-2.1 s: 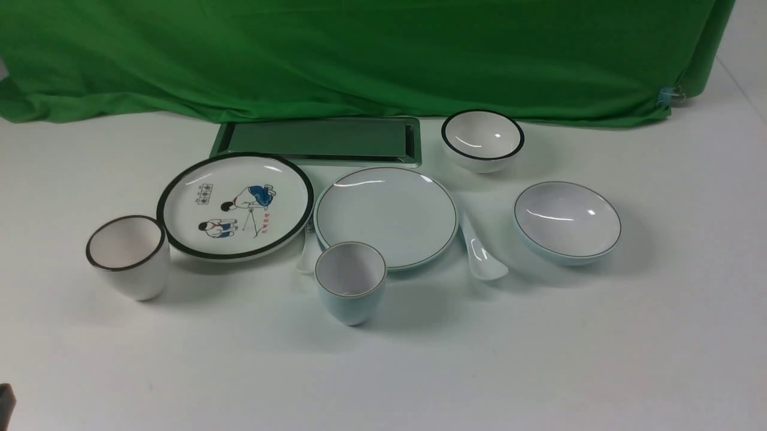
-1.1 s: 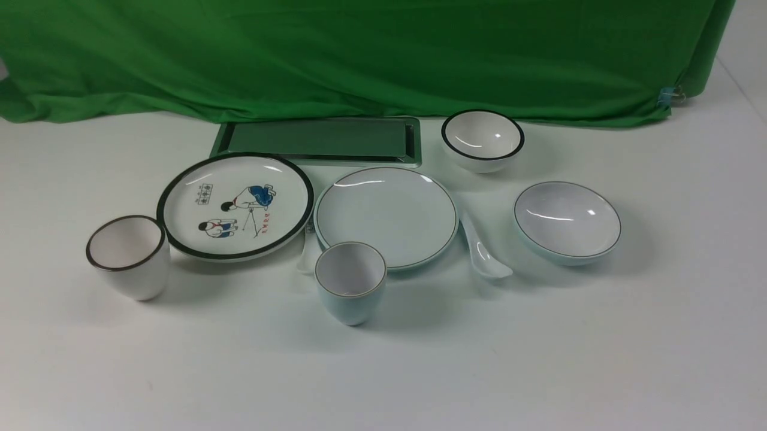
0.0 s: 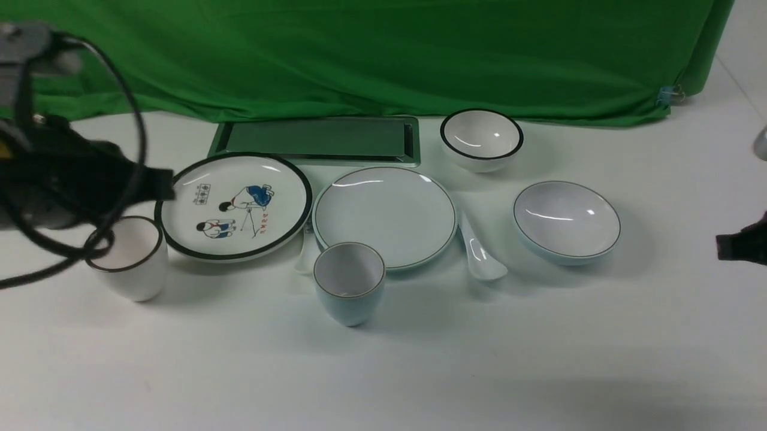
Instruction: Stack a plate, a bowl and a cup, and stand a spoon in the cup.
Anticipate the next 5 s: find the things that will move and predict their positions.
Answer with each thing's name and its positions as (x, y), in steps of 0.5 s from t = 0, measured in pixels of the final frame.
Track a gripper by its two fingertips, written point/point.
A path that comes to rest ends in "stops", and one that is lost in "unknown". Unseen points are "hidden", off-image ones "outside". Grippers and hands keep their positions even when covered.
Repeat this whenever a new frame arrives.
pale blue bowl: (567, 223) (567, 223) (563, 198) (405, 157) (383, 205) stops
pale blue cup: (350, 283) (350, 283) (350, 283) (350, 283) (350, 283) (365, 237) (378, 201) (382, 198) (385, 195) stops
pale ceramic soup spoon: (482, 251) (482, 251) (482, 251) (482, 251) (482, 251) (482, 251) (482, 252) (481, 252) (481, 253) (494, 258) (528, 270)
robot's left gripper: (147, 186)/(150, 186) (273, 246)/(293, 251) (268, 240)/(306, 249) (284, 254)/(321, 260) (291, 250)/(325, 253) (321, 277)/(332, 279) (361, 163)/(363, 164) (371, 173)/(385, 179) (323, 94)/(353, 107) (200, 163)/(225, 173) (132, 334)/(159, 346)
robot's right gripper: (752, 238)/(756, 238) (612, 207)/(646, 203) (604, 182)/(609, 181) (440, 142)/(445, 140) (418, 182)/(428, 178) (412, 143)/(438, 133) (502, 64)/(533, 45) (516, 161)/(545, 142) (480, 227)/(512, 211) (495, 269)/(524, 250) (520, 269)/(551, 250)

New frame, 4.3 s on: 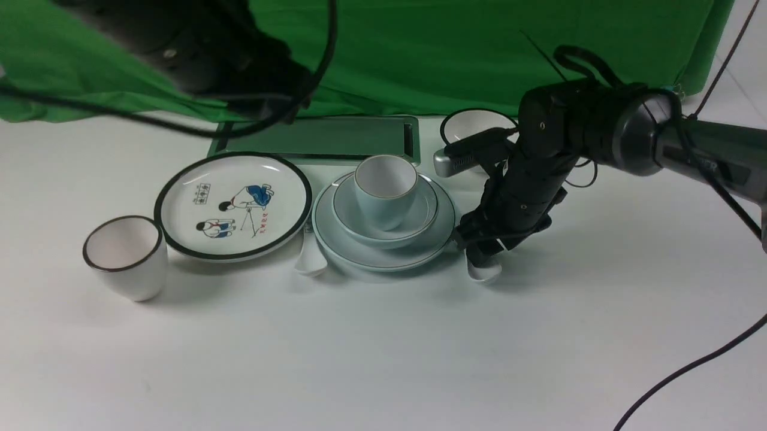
pale ceramic soup spoon: (481, 254) (514, 265) (535, 272) (503, 241) (430, 182) (372, 151) (370, 163) stops
robot's left gripper: (266, 104)/(290, 114) (131, 287)/(158, 298) (152, 334)/(178, 343) (157, 333)/(185, 341) (170, 306)/(171, 307) (172, 307)/(172, 307) (65, 224)/(65, 225) (34, 212)/(34, 213) stops
robot's right gripper: (473, 258)/(503, 243) (537, 287)/(567, 266) (508, 237)/(542, 228) (511, 240)/(524, 236) (329, 98)/(343, 89) (340, 114)/(354, 104) (468, 13)/(470, 11) outside (695, 369)/(698, 366) (729, 383)/(738, 378) outside

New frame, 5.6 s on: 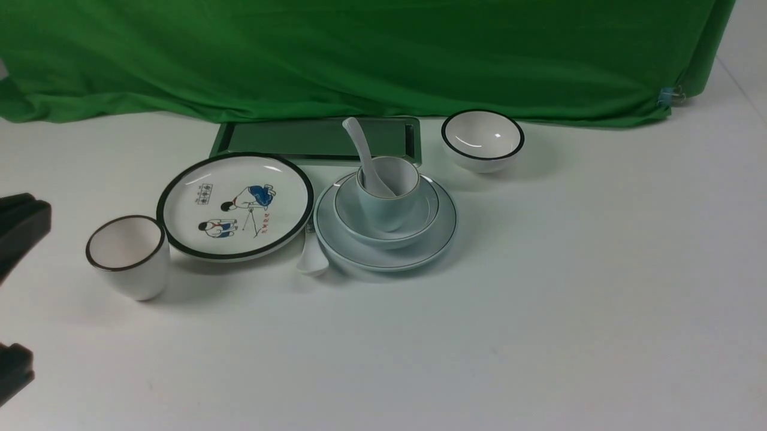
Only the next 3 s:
robot's left gripper: (32, 211)/(33, 212) (35, 217)/(36, 218) outside (35, 398)/(36, 398) stops

